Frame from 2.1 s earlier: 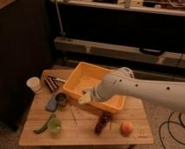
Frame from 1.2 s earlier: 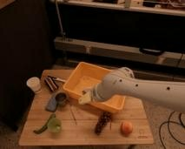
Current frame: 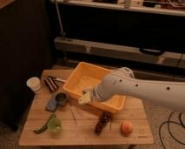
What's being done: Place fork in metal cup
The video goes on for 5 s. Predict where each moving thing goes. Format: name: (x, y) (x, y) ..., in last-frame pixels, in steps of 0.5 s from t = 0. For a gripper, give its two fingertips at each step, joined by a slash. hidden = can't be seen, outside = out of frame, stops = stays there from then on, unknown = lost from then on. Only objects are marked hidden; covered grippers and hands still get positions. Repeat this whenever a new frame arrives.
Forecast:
robot's right gripper: (80, 101)/(101, 97) (72, 108)/(92, 101) (60, 120)/(79, 110) (63, 116)/(81, 106) (59, 114)/(76, 103) (58, 115)/(74, 104) (58, 113)/(75, 104) (59, 112)/(75, 103) (66, 111)/(73, 107) (68, 109)/(69, 108) (72, 106)/(73, 105)

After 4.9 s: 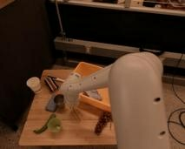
metal fork: (75, 112) (77, 110) (77, 108) (68, 108) (63, 104) (58, 96) (55, 91) (53, 90) (54, 92) (55, 93) (56, 94)
robot's right gripper: (71, 107)/(72, 106) (82, 101)/(83, 101) (72, 102)/(73, 101) (65, 103)/(66, 102) (59, 99)/(60, 99) (55, 92)/(56, 92) (51, 87)/(52, 86) (49, 86)/(49, 86) (50, 88)/(50, 87) (52, 89)/(53, 88) (53, 89)/(54, 88)

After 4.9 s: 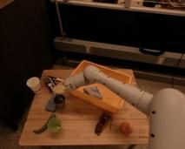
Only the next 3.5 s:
metal fork: (55, 94) (57, 95) (58, 97) (59, 98) (60, 99) stops
metal cup: (60, 101) (60, 101) (61, 101) (62, 102) (63, 103) (64, 103) stops
robot's right gripper: (53, 89)/(53, 88) (54, 89)/(54, 89) (55, 91)/(55, 90) (56, 93)/(57, 92) (57, 96)/(58, 93) (56, 100)/(61, 91) (56, 100)/(63, 88) (57, 99)/(64, 88)

